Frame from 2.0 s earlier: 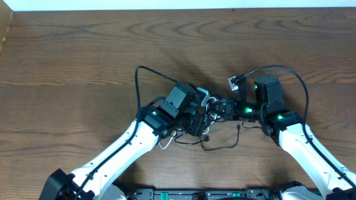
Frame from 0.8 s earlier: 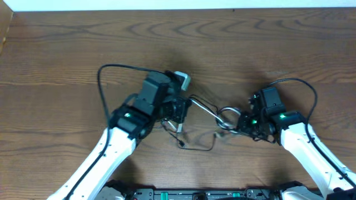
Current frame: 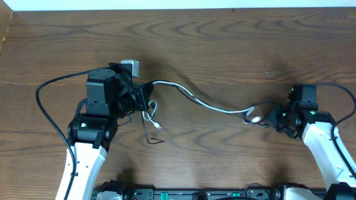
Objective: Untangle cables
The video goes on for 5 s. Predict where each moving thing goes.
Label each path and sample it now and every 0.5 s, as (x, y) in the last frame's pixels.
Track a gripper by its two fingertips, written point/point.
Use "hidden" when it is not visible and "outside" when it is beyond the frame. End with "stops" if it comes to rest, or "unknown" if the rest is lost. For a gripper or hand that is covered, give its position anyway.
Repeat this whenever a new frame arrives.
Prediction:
white cable: (192, 104) (189, 111) (199, 113) (200, 107) (202, 106) (203, 106) (198, 106) (193, 106) (200, 106) (222, 93) (225, 76)
thin black cable: (178, 113) (178, 129) (184, 132) (183, 130) (182, 130) (182, 130) (182, 130) (182, 130) (181, 126) (200, 117) (207, 124)
thick black cable: (214, 104) (205, 110) (207, 116) (207, 104) (213, 111) (215, 114) stops
robot's left gripper: (152, 84)/(153, 84) (151, 86)/(170, 89) (176, 98)/(192, 103) (180, 101)/(197, 107) (180, 101)/(197, 107) (160, 105)/(179, 107) (137, 110)/(156, 104) (135, 111)/(154, 104) (140, 108)/(159, 101) (144, 108)/(163, 101) (145, 108)/(164, 102)
robot's right gripper: (267, 116)/(267, 116) (233, 102)/(233, 102) (240, 114)/(240, 114) (227, 94)/(227, 94) (247, 106)/(248, 106) (250, 101)/(260, 105) (199, 101)/(211, 99) (183, 103)/(184, 102) (195, 90)/(195, 90) (225, 67)/(225, 67) (233, 34)/(233, 34)

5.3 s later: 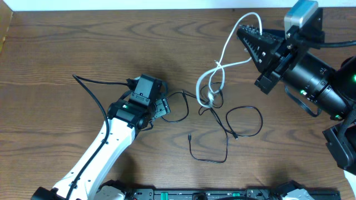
white cable: (227, 66) (235, 53) (237, 52) (239, 52) (290, 60) (338, 74) (322, 95) stops
thin black cable: (210, 128) (209, 127) (209, 127) (209, 127) (206, 125) (202, 123) (194, 122) (187, 115) (183, 112) (184, 113) (217, 102)
robot's left gripper: (145, 108)/(165, 102) (178, 102)/(195, 104) (198, 105)/(213, 114) (203, 106)/(209, 109) (188, 120)/(188, 121) (182, 108)/(182, 109) (183, 102)/(184, 103) (187, 83)/(188, 83) (184, 70)/(185, 70) (182, 69)/(183, 69) (153, 104)/(164, 100)
robot's right gripper: (240, 32)/(240, 32) (265, 7)/(265, 7) outside outside outside outside (345, 44)/outside (247, 82)/(261, 75) (201, 108)/(206, 93) (182, 116)/(182, 114) (219, 70)/(219, 70)

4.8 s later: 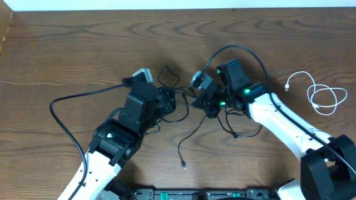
thin black cable: (184, 111) (268, 89) (353, 68) (336, 87) (327, 95) (328, 88) (329, 81) (333, 85) (334, 88) (330, 87) (330, 87)
thick black cable: (215, 114) (215, 114) (215, 114) (215, 114) (213, 113) (209, 112) (205, 111) (278, 87) (324, 81) (320, 84) (320, 81)
robot's left gripper: (168, 92)/(176, 88) (148, 105)/(160, 101) (147, 107)/(159, 103) (147, 108)/(159, 104) (143, 111)/(156, 107) (141, 112)/(153, 109) (141, 112)/(153, 109) (141, 112)/(153, 109) (140, 112)/(153, 109) (134, 105)/(152, 100) (117, 130)/(141, 122)
robot's right gripper: (194, 104)/(194, 104) (332, 4)/(332, 4) outside outside (262, 76)/(279, 76) (243, 125)/(263, 132) (243, 120)/(243, 120) outside outside (274, 74)/(300, 80) (267, 108)/(295, 111)

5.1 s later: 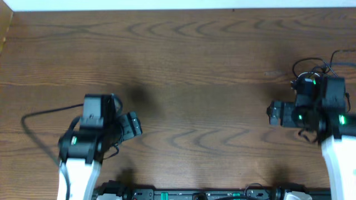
robot's left gripper: (116, 128)/(140, 120) (105, 132)/(134, 127) (105, 132)/(134, 127) (105, 132)/(134, 128) (105, 132)/(134, 128) (105, 132)/(134, 128) (105, 132)/(134, 128) (109, 127)/(137, 125) (111, 109)/(138, 111) (113, 110)/(142, 114) (112, 111)/(141, 115)
robot's right gripper: (268, 110)/(298, 112) (276, 115)/(310, 115) (276, 115)/(309, 115) (274, 104)/(310, 101) (269, 106)/(305, 102) (259, 113)/(290, 110) stops

